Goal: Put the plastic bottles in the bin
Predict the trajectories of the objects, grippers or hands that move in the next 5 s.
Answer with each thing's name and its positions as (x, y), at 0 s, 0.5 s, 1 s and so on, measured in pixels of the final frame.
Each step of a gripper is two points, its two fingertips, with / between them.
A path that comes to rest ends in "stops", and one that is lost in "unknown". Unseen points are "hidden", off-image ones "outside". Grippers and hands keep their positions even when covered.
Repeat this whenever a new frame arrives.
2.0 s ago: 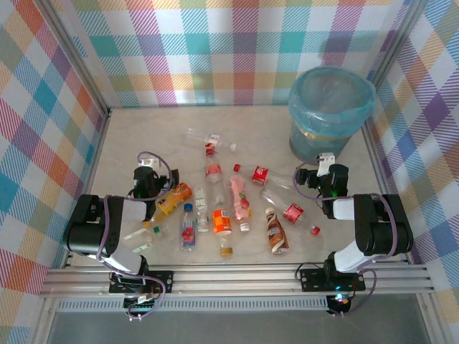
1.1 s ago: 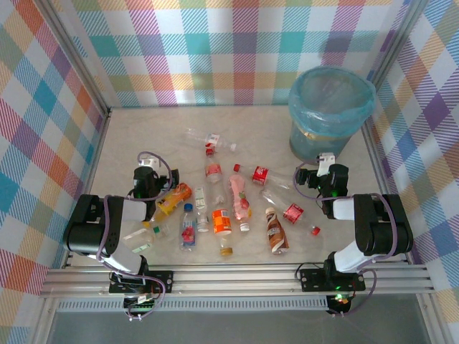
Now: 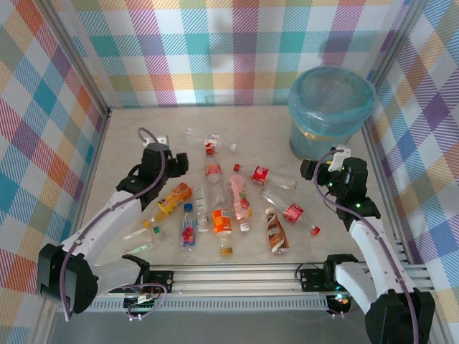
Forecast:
clear bottle with red cap and red label: (214, 177) (214, 177) (214, 177) (214, 171) (214, 163) (220, 155) (233, 169) (237, 177) (240, 173) (274, 119) (324, 80)
robot's left gripper: (158, 159)/(181, 157) (191, 173)/(212, 171) (204, 176)/(223, 174) (209, 175)/(223, 174) (208, 159)/(221, 158) (217, 151)/(228, 159) (233, 164)/(241, 177) (238, 175)/(243, 188) (238, 174)/(244, 189) (234, 123)/(255, 146) (254, 103)/(279, 115)
robot's right gripper: (305, 161)/(326, 163) (280, 176)/(296, 176) (279, 174)/(296, 175) (280, 174)/(297, 175) (281, 162)/(297, 162) (267, 146)/(278, 142) (249, 150)/(256, 144) (249, 150)/(255, 146) (251, 149)/(255, 146) (287, 93)/(295, 89) (330, 51)/(341, 49)

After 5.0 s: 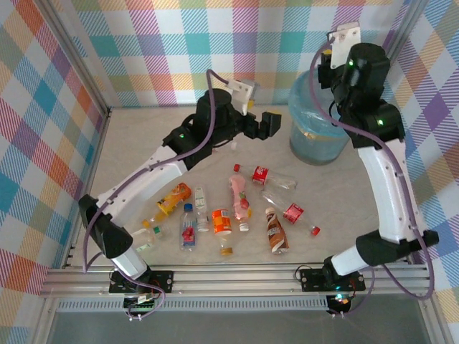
clear bottle with red cap and red label: (324, 80) (318, 99) (319, 109) hidden (324, 119) (324, 120) (325, 121) (325, 121) (325, 121) (325, 121) hidden
clear bottle with white cap: (209, 140) hidden hidden hidden hidden hidden (209, 140) (209, 140) (209, 140) (209, 142) (218, 139)
robot's left gripper: (254, 104)/(279, 115) (256, 118)/(281, 125) (257, 121)/(281, 129) (254, 126)/(279, 133) (238, 126)/(264, 134) (185, 154)/(212, 162) (156, 177)/(184, 182) (183, 121)/(199, 139) (191, 120)/(199, 140) (194, 134)/(199, 150) (194, 145)/(197, 154)
robot's right gripper: (330, 52)/(341, 49) (317, 70)/(326, 69) (315, 93)/(323, 93) (314, 98)/(323, 99) (314, 88)/(329, 90) (282, 120)/(296, 118) (246, 163)/(257, 161) (233, 149)/(243, 147) (222, 150)/(233, 148) (218, 150)/(229, 148) (223, 153)/(234, 150)

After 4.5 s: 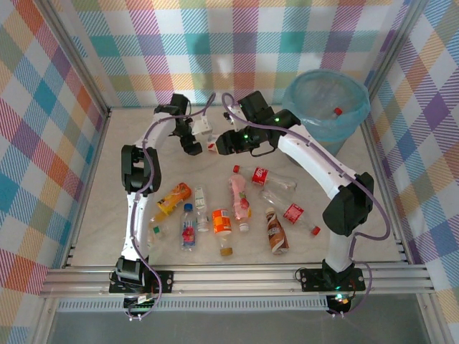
clear bottle with white cap: (209, 142) (218, 139) (226, 135) (235, 132) (238, 134) (241, 135) (248, 134) (280, 113) (319, 90) (323, 102) (324, 107)
robot's left gripper: (194, 134)/(199, 150) (194, 145)/(197, 154) (197, 123)/(203, 133) (224, 143)/(231, 151) (229, 137)/(235, 147) (234, 141)/(239, 153) (233, 142)/(241, 162) (241, 118)/(253, 142) (259, 98)/(276, 115) (257, 106)/(275, 118) (255, 111)/(274, 123)
robot's right gripper: (218, 150)/(229, 147) (223, 153)/(234, 150) (238, 135)/(249, 132) (260, 108)/(272, 105) (256, 108)/(267, 108) (254, 112)/(265, 113) (257, 114)/(265, 114) (299, 80)/(308, 81) (330, 61)/(341, 61) (320, 82)/(330, 81) (316, 108)/(326, 107)

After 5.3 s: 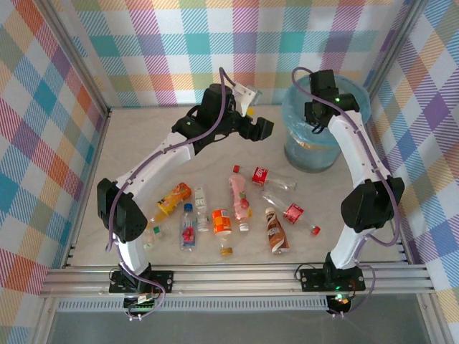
pink bottle with white cap: (240, 201) (240, 201) (240, 201) (240, 201) (240, 201) (240, 201) (240, 201) (240, 200) (240, 199) (243, 186) (251, 156)
robot's left gripper: (255, 113)/(273, 125) (252, 115)/(271, 126) (239, 123)/(260, 133) (183, 151)/(208, 155) (177, 187)/(201, 184) (220, 190)/(243, 188) (232, 196)/(253, 195) (232, 200)/(253, 200) (235, 201)/(249, 201) (232, 183)/(245, 183) (239, 136)/(251, 143)
robot's right gripper: (317, 115)/(326, 114) (314, 114)/(331, 114) (320, 99)/(339, 102) (278, 122)/(296, 120) (255, 159)/(269, 158) (276, 166)/(292, 166) (290, 172)/(306, 173) (290, 172)/(306, 173) (290, 172)/(305, 173) (288, 160)/(303, 161) (279, 120)/(293, 117)

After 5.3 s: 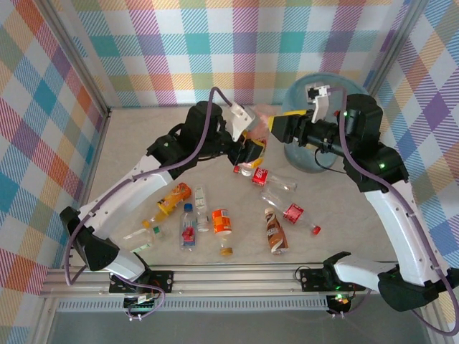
pink bottle with white cap: (256, 138) (260, 147) (263, 156) (267, 157) (270, 154) (295, 129) (326, 100) hidden hidden hidden hidden
robot's left gripper: (255, 135)/(263, 146) (261, 148)/(267, 160) (265, 154)/(268, 168) (268, 160)/(269, 173) (267, 152)/(270, 173) (249, 123)/(263, 147) (243, 119)/(260, 139) (244, 128)/(261, 146) (244, 129)/(261, 146) (242, 128)/(259, 144) (241, 127)/(259, 143)
robot's right gripper: (270, 119)/(283, 115) (265, 132)/(277, 124) (265, 142)/(278, 128) (261, 147)/(270, 134) (264, 142)/(272, 131) (303, 90)/(325, 84) (329, 59)/(353, 55) (319, 90)/(340, 86) (325, 101)/(345, 100) (326, 110)/(344, 111) (327, 106)/(350, 110)

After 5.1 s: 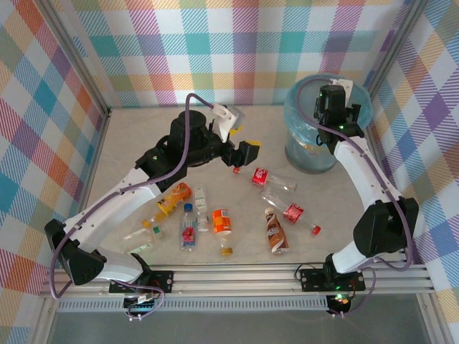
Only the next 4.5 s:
orange and yellow juice bottle: (169, 203) (169, 203) (169, 203) (169, 203) (168, 202) (167, 202) (167, 202) (162, 175) (187, 151) (219, 149)
robot's left gripper: (241, 127)/(259, 143) (226, 130)/(247, 139) (172, 153)/(194, 152) (151, 180)/(172, 192) (152, 195)/(167, 209) (156, 197)/(169, 210) (158, 201)/(169, 210) (151, 184)/(162, 192) (178, 138)/(189, 151) (224, 147)/(227, 163)
robot's right gripper: (328, 103)/(352, 107) (329, 91)/(352, 96) (278, 107)/(299, 106) (261, 132)/(280, 128) (261, 139)/(278, 132) (261, 139)/(280, 131) (262, 140)/(280, 131) (262, 137)/(280, 128) (239, 128)/(251, 117) (229, 133)/(234, 115)

